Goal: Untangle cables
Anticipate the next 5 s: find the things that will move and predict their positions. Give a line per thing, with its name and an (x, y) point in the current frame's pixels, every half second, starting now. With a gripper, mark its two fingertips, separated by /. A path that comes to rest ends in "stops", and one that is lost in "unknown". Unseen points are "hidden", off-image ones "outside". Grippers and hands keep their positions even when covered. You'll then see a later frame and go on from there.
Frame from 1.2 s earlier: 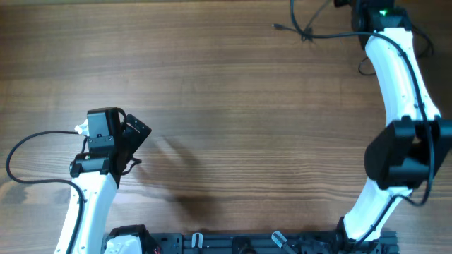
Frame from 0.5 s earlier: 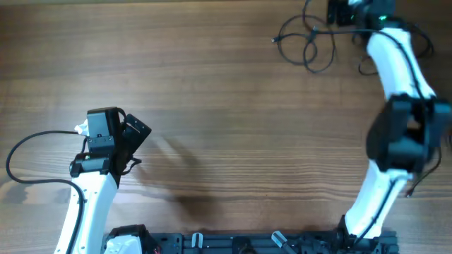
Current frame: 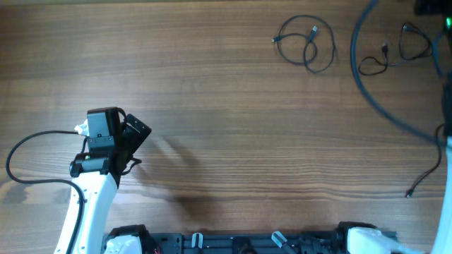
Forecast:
robot's left gripper: (118, 152)/(140, 125) (118, 152)/(140, 125) (118, 152)/(140, 126) (118, 152)/(140, 125) (118, 152)/(140, 125) (118, 152)/(140, 125) (118, 152)/(140, 125) (118, 152)/(140, 125) (112, 148)/(137, 130) (122, 137)/(155, 132) (126, 135)/(161, 135)
robot's right gripper: outside (391, 78)/outside (447, 236)/outside (401, 204)/outside (327, 133)/(376, 119) (321, 133)/(360, 126) stops

